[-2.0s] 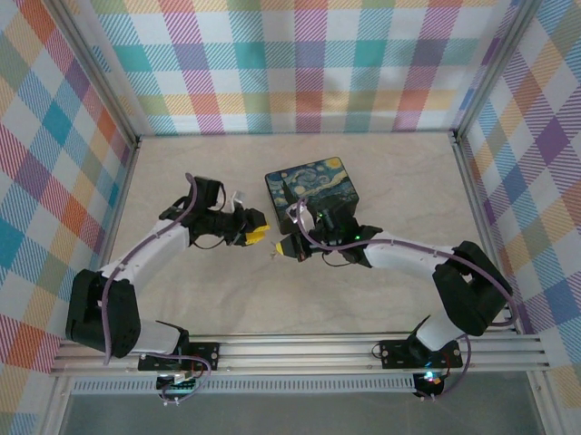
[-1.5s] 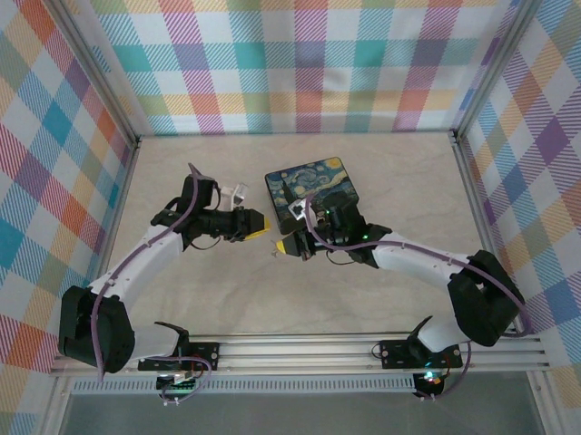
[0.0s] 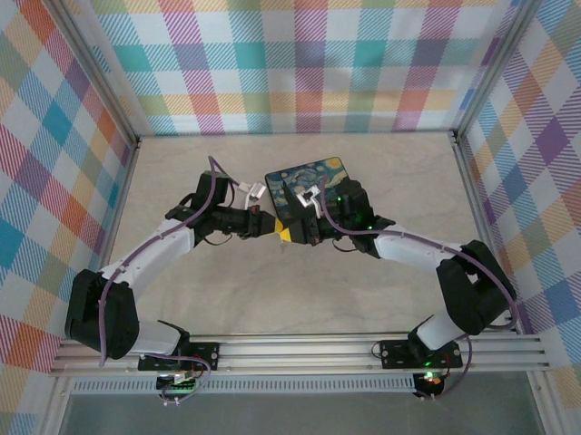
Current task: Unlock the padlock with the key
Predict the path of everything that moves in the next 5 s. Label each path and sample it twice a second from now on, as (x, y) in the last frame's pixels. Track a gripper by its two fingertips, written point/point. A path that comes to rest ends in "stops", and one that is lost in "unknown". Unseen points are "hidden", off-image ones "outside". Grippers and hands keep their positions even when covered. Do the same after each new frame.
small metal keys on a ring: (281, 239) (282, 234) (282, 229) (283, 226) (284, 225) (284, 225) (282, 225) (281, 225) (287, 232) (335, 227) (365, 225)
robot's left gripper: (282, 228)/(283, 228) (284, 221)/(284, 221) (285, 215)/(285, 215) (284, 213)/(284, 213) (284, 211)/(284, 211) (283, 210)/(283, 210) (283, 210)/(283, 210) (281, 211)/(282, 210) (271, 213)/(283, 205) (283, 227)/(306, 220) (305, 232)/(329, 228)
robot's right gripper: (282, 235)/(282, 235) (283, 231)/(285, 231) (283, 228)/(283, 228) (283, 227)/(285, 227) (285, 225)/(286, 225) (288, 220)/(289, 220) (286, 221)/(288, 222) (285, 223)/(285, 223) (291, 230)/(291, 230) (356, 213)/(357, 213) (367, 223)/(368, 223)

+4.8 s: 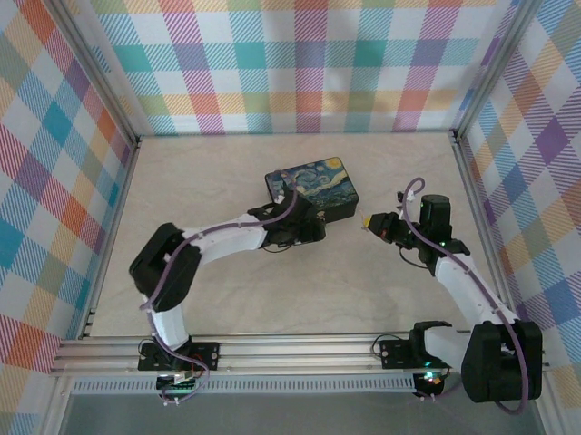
small metal keys on a ring: (364, 225) (367, 225) (367, 225) (366, 227) (367, 228) (366, 223) (360, 222) (348, 227) (335, 231) (331, 227) (339, 221)
Starry Night tin box: (312, 194) (312, 193) (310, 190) (306, 183) (304, 178) (304, 177) (303, 177) (280, 192) (253, 206) (241, 216) (241, 216)
small padlock: (321, 216) hidden hidden hidden hidden (317, 198) (317, 197) (299, 213) (278, 224) (270, 235) hidden
robot's left gripper: (295, 237)/(319, 232) (309, 225)/(327, 222) (309, 223)/(321, 220) (308, 223)/(312, 222) (292, 211)/(313, 210) (284, 187)/(308, 195) (288, 189)/(304, 203) (270, 206)/(282, 215) (247, 224)/(260, 232) (247, 224)/(270, 224) (257, 243)/(277, 232)
robot's right gripper: (366, 221)/(366, 221) (371, 223)/(371, 224) (370, 225)/(370, 225) (369, 226)/(369, 226) (371, 229)/(371, 229) (369, 224)/(370, 225) (362, 222)/(363, 223) (351, 225)/(351, 225) (335, 232)/(336, 232) (332, 226)/(333, 226) (339, 221)/(340, 221)

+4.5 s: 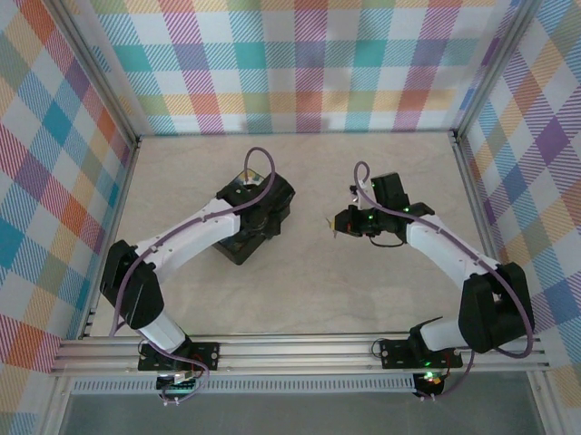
small metal keys on a ring: (331, 227) (339, 221) (340, 217) (343, 217) (342, 219) (342, 224) (329, 237) (304, 252) (289, 250) (283, 244) (279, 242)
Starry Night tin box: (241, 216) (241, 216) (241, 216) (241, 216) (238, 213) (237, 211) (242, 211) (249, 213) (253, 216) stops
robot's left gripper: (246, 224)/(269, 225) (257, 243)/(277, 232) (263, 242)/(280, 230) (262, 241)/(276, 231) (259, 241)/(267, 235) (253, 241)/(260, 237) (258, 238)/(266, 235) (261, 237)/(269, 233) (263, 235)/(271, 230) stops
robot's right gripper: (333, 226)/(333, 226) (339, 221)/(340, 221) (342, 217)/(342, 217) (344, 217)/(344, 217) (343, 219)/(344, 219) (343, 222)/(343, 222) (333, 238)/(333, 238) (305, 253)/(306, 253) (289, 250)/(290, 250) (283, 243)/(283, 243) (280, 244)/(280, 244)

